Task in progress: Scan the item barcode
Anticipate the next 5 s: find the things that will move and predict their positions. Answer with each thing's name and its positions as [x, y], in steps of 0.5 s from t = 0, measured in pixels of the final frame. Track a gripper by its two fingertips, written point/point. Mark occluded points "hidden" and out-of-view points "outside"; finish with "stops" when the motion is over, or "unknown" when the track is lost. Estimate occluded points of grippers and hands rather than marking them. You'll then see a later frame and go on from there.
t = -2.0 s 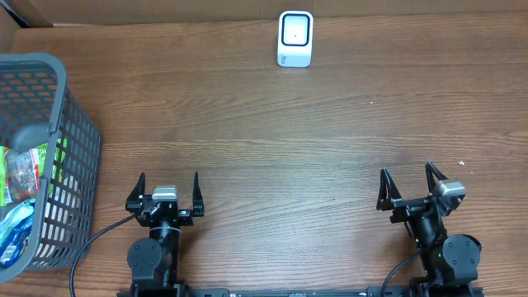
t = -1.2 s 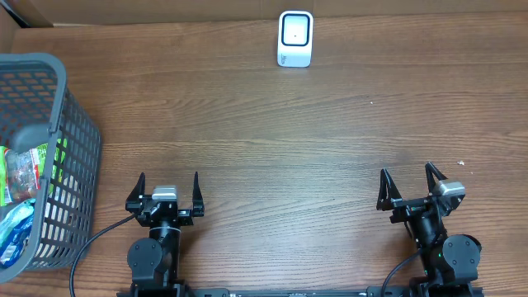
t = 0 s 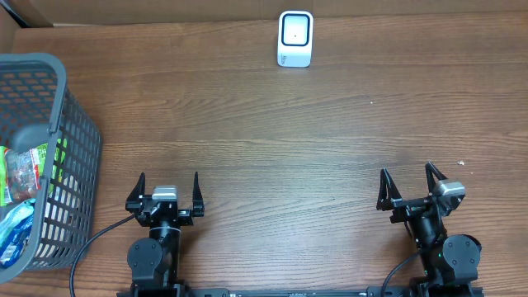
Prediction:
blue cookie packet: [20, 237] [20, 237] [20, 237] hidden hidden hidden [20, 237] hidden hidden [26, 226] hidden
robot's left gripper: [146, 174]/[191, 173] [145, 169]/[191, 170] [134, 161]/[188, 168] [151, 119]/[201, 130] [111, 142]/[157, 120] outside outside/[5, 177] [47, 229]/[59, 191] [70, 217]/[70, 217] [8, 199]/[11, 192] [45, 250]/[53, 205]
robot's right gripper: [384, 170]/[425, 164] [383, 169]/[425, 163] [386, 165]/[433, 147] [379, 122]/[425, 110] [365, 120]/[405, 113] [364, 122]/[403, 115] [363, 122]/[402, 115] [362, 122]/[400, 115] [362, 122]/[400, 116] [362, 122]/[400, 115] [359, 121]/[396, 117]

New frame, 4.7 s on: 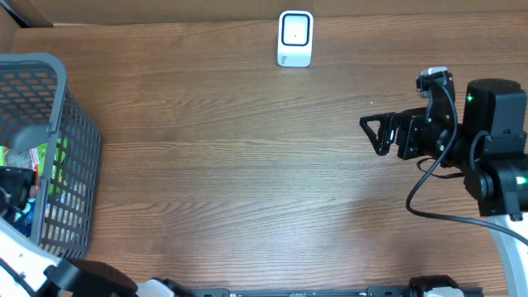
beige paper pouch: [59, 213] [63, 211] [64, 210] [53, 202] [55, 158] [162, 122] [232, 147] [254, 142] [214, 103] [218, 106] [237, 119]
blue cookie packet: [26, 226] hidden hidden hidden [26, 238] hidden hidden [26, 238] stops
robot's left gripper: [19, 234]/[32, 188] [43, 259]/[49, 215] [53, 264]/[57, 223] [63, 236]/[63, 234] outside [168, 119]/[170, 118] [264, 148]/[271, 149] [228, 100]/[252, 99] [118, 86]/[154, 72] [181, 78]/[207, 68] [198, 110]/[220, 104]

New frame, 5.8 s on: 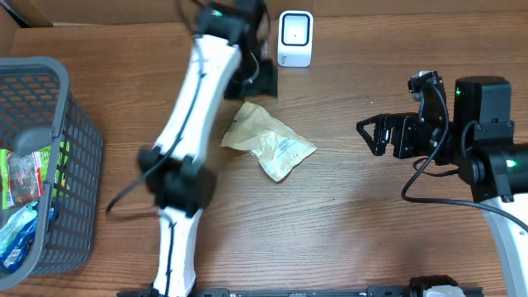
green candy bag: [33, 174] [33, 174] [33, 174] [34, 174] [38, 173] [54, 166] [65, 162] [68, 161] [68, 160] [7, 114] [185, 146]
robot's left gripper: [246, 98]/[273, 96] outside/[41, 76] outside/[9, 151] [12, 187]/[28, 149] [36, 183]/[43, 169] [45, 154]/[45, 154] outside [65, 180]/[78, 150] [80, 168]/[80, 168] outside [181, 143]/[181, 143]

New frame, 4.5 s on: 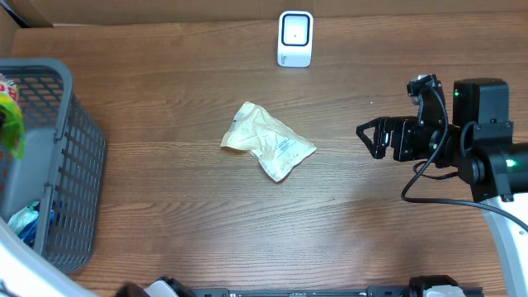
green candy bag: [7, 114] [185, 146] [217, 173] [224, 178] stops
blue cookie packet: [26, 238] [26, 238] [26, 238] hidden [26, 238] [26, 238] [26, 238] [26, 238] [28, 237] [33, 233] [49, 220]
robot's left gripper: outside [181, 143]/[181, 143] [199, 174]/[221, 168] [93, 111]/[142, 91] outside/[4, 159] [16, 229]/[27, 185] [19, 233]/[30, 190] [36, 243]/[45, 203] [37, 256]/[37, 215] [32, 242]/[31, 225] [46, 234]/[46, 233]

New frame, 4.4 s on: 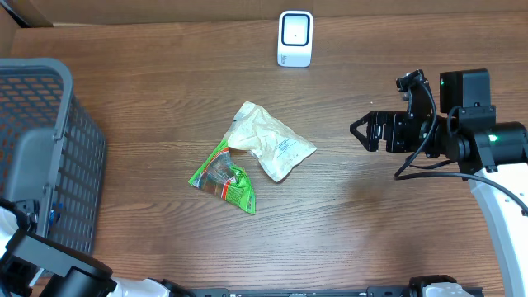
blue cookie packet: [30, 236] [46, 223] [62, 210] [75, 200] [75, 200] [78, 200] [80, 200] [80, 200] [80, 199] [82, 196] [81, 193]
robot's left gripper: [32, 247]/[30, 220] [41, 238]/[41, 238] outside outside/[1, 165] [62, 216]/[72, 187] [57, 197]/[71, 170] [73, 195]/[93, 169] [82, 183]/[82, 183] [61, 208]/[80, 179] [78, 187]/[78, 186] [57, 190]/[79, 165]

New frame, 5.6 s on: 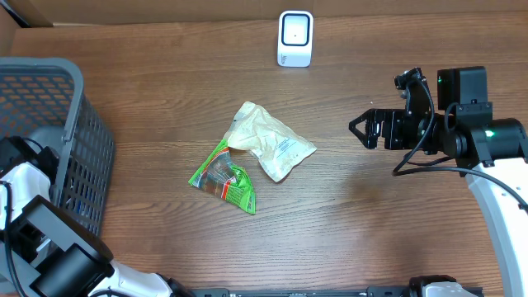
blue cookie packet: [71, 191] [19, 163] [80, 99] [138, 137] [184, 167] stops
light teal packet: hidden [22, 229] hidden hidden [22, 229] [22, 229] [22, 229] hidden hidden [27, 171] [20, 106]
robot's left gripper: [83, 187]/[86, 184] [23, 136]/[24, 135] [101, 76]/[103, 75] [201, 148]/[202, 148] [170, 83]/[187, 78] outside [28, 221]/[41, 184] [25, 236]/[39, 197] [42, 223]/[43, 222] [48, 179]/[48, 179] [101, 98]/[101, 98]

